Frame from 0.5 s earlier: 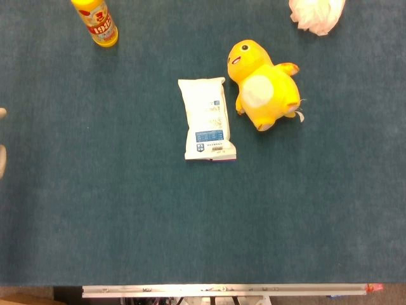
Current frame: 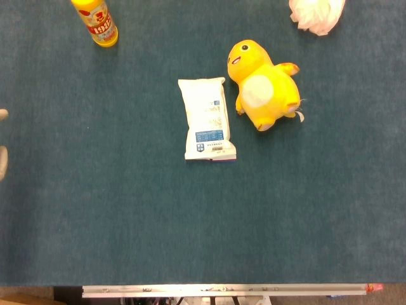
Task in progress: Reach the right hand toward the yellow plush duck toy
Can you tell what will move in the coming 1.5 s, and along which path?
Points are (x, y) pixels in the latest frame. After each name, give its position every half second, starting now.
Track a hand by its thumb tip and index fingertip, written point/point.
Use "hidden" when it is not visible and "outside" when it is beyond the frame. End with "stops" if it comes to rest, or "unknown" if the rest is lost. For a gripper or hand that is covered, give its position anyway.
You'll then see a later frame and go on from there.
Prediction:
right robot hand: outside (341, 154)/(326, 112) (300, 179)/(265, 149) (281, 199)/(236, 175)

